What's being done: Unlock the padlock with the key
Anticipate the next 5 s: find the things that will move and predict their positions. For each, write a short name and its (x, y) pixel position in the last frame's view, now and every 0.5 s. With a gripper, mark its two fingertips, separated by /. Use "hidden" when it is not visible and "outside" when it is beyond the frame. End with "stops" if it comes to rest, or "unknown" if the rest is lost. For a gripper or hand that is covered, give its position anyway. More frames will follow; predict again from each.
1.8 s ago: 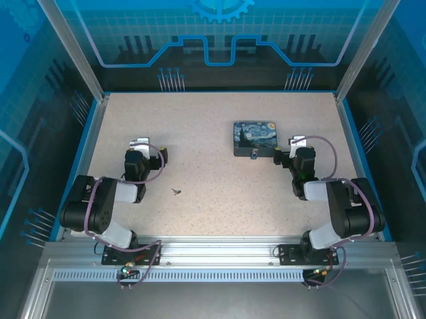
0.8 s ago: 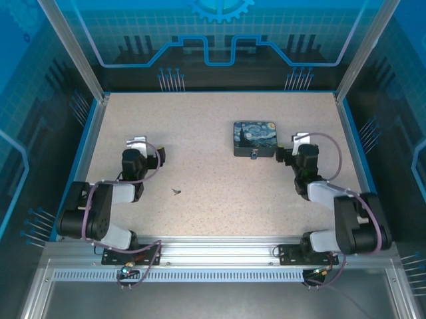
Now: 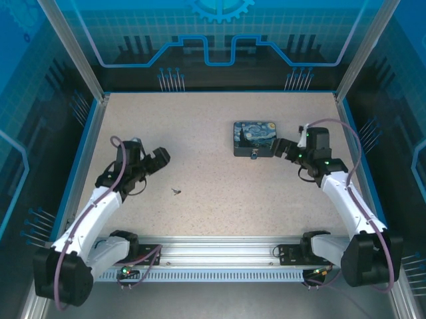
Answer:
Starry Night tin box: (255, 139) (255, 139) (251, 140) (236, 141) (228, 141) (228, 140) (230, 143) (232, 147) stops
small metal padlock: (254, 156) (254, 156) (250, 157) (234, 158) (227, 157) (227, 157) (229, 160) (232, 164) hidden hidden hidden
robot's left gripper: (145, 166)/(165, 155) (152, 186)/(171, 173) (155, 183)/(174, 171) (159, 180)/(178, 168) (166, 173)/(184, 161) (195, 137)/(212, 126) (209, 143)/(226, 134) (210, 153)/(228, 144) (195, 144)/(213, 133) (156, 158)/(173, 143) (157, 170)/(173, 154)
robot's right gripper: (276, 145)/(297, 152) (274, 141)/(293, 151) (262, 128)/(278, 136) (237, 138)/(253, 144) (233, 132)/(251, 137) (236, 134)/(252, 140) (238, 137)/(250, 143) (238, 141)/(253, 148) (242, 131)/(260, 140) (209, 165)/(222, 163) (190, 184)/(199, 179)

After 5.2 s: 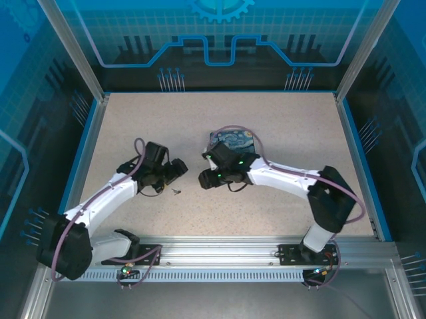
small silver keys on ring: (176, 192) hidden hidden hidden hidden hidden hidden hidden (237, 144) (239, 144) (240, 144)
robot's left gripper: (168, 182)/(183, 171) (171, 195)/(181, 187) (171, 192)/(179, 186) (172, 194)/(179, 187) (172, 195)/(175, 192) (177, 190)/(177, 189) (210, 152)/(210, 152) (229, 138)/(229, 138) (232, 138)/(232, 138) (237, 142)/(237, 141) (238, 143)/(238, 143)
robot's right gripper: (203, 181)/(213, 178) (220, 160)/(239, 160) (221, 158)/(240, 160) (224, 157)/(243, 160) (225, 158)/(243, 160) (227, 157)/(246, 159) (236, 160)/(251, 167) (239, 145)/(243, 152) (242, 142)/(246, 145) stops

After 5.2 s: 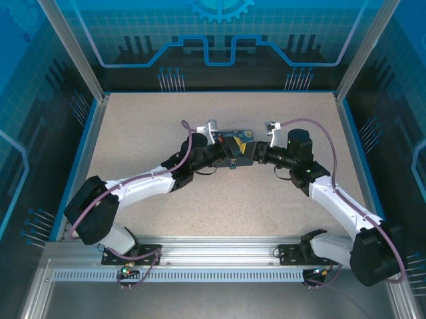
small silver keys on ring: (241, 144) (242, 144) (242, 144) (242, 144) (241, 144) (241, 144) (242, 144) (242, 145) (234, 176) (232, 183) (232, 183)
robot's left gripper: (239, 142)/(239, 142) (240, 140)/(240, 140) (241, 140)/(241, 140) (241, 141)/(241, 140) (238, 143)/(244, 139) (238, 140)/(243, 136) (240, 138)/(241, 138) (241, 138)/(241, 138) (238, 138)/(238, 138) (214, 156)/(222, 150) (187, 161)/(197, 151)
robot's right gripper: (242, 146)/(246, 146) (241, 147)/(245, 147) (241, 146)/(244, 146) (243, 146)/(243, 146) (243, 147)/(243, 147) (243, 147)/(244, 147) (244, 147)/(244, 147) (245, 148)/(246, 148) (252, 143)/(256, 144) (240, 164)/(250, 167) (223, 179)/(234, 178)

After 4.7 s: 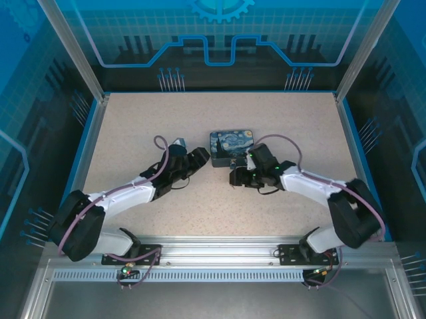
small silver keys on ring: (232, 183) (232, 183) hidden hidden hidden (229, 157) (228, 156) (228, 158) (228, 159) (229, 157) (228, 155)
robot's left gripper: (198, 162)/(207, 154) (183, 162)/(192, 151) (181, 162)/(190, 151) (183, 162)/(191, 151) (185, 162)/(194, 151) (212, 161)/(219, 148) (229, 161)/(231, 145) (231, 155)/(231, 144) (231, 153)/(231, 146) (230, 151)/(230, 146) (230, 148)/(230, 148)
robot's right gripper: (232, 180)/(242, 181) (223, 180)/(232, 178) (229, 184)/(235, 182) (230, 181)/(230, 181) (228, 168)/(228, 168) (232, 155)/(232, 155) (230, 155)/(230, 155) (230, 156)/(230, 157) (231, 160)/(231, 160) (232, 160)/(232, 160) (233, 158)/(235, 159)

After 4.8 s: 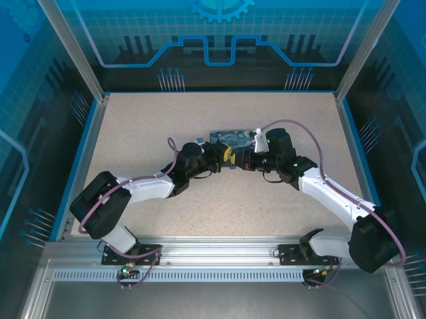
small silver keys on ring: (230, 156) (226, 154) (222, 151) (219, 146) (217, 145) (217, 145) (219, 146) (227, 145) stops
robot's left gripper: (230, 149)/(230, 148) (228, 142)/(228, 142) (220, 139)/(220, 139) (214, 135)/(214, 135) (214, 136)/(214, 136) (213, 135)/(213, 135) (213, 135)/(213, 134) (208, 136)/(211, 127) (224, 134)/(226, 129) (225, 136)/(226, 133) (225, 137)/(226, 135)
robot's right gripper: (233, 159)/(233, 159) (241, 152)/(249, 156) (235, 141)/(238, 147) (223, 142)/(226, 148) (220, 139)/(222, 143) (220, 141)/(221, 143) (220, 142)/(220, 142) (233, 137)/(233, 137) (229, 141)/(229, 141) stops

